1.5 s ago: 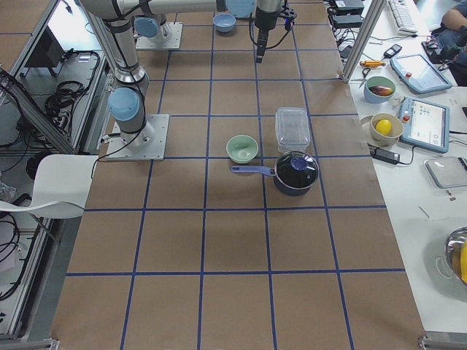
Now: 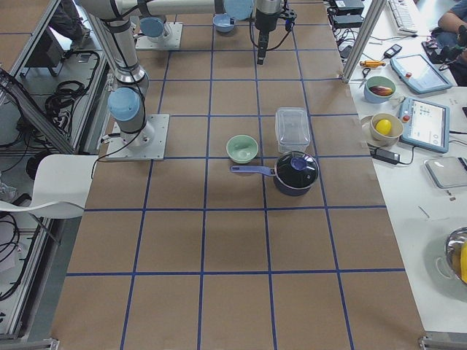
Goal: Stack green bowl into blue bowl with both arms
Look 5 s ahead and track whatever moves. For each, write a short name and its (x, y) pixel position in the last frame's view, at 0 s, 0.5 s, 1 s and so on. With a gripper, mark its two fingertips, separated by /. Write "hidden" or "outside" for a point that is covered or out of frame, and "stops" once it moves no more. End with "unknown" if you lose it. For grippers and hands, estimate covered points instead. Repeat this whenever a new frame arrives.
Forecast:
blue bowl: (224, 23) (224, 23) (223, 24) (227, 27) (236, 32) (242, 44) (247, 56) (252, 69) (254, 73) stops
robot's left gripper: (231, 12)/(233, 23) (224, 20)/(225, 31) (223, 26)/(223, 34) (227, 30)/(227, 30) (240, 37)/(240, 38) (252, 56)/(252, 56) (258, 70)/(259, 71) (259, 70)/(262, 74) (264, 38)/(268, 47) outside/(257, 3) outside

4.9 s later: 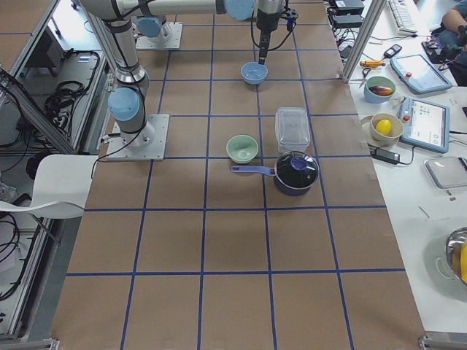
robot's right gripper: (263, 50)/(261, 64) (263, 50)/(261, 64) (263, 50)/(261, 64) (263, 50)/(261, 64) (263, 50)/(262, 64) (264, 50)/(262, 64) (263, 51)/(261, 65) (264, 56)/(263, 71) (263, 92)/(260, 109) (251, 126)/(246, 143) (237, 145)/(232, 161)

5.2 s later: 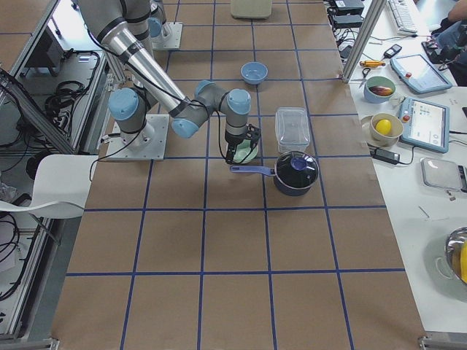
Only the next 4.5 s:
green bowl: (242, 149) (243, 145) (244, 140) (250, 108) (256, 75) (256, 65) (255, 68) stops
robot's right gripper: (234, 148)/(230, 164) (235, 153)/(233, 162) (239, 153)/(239, 154) (254, 120)/(254, 120) (253, 82)/(253, 83) (254, 72)/(254, 73) (252, 75)/(252, 76) (259, 70)/(257, 80) (262, 48)/(260, 61) (255, 44)/(254, 59)

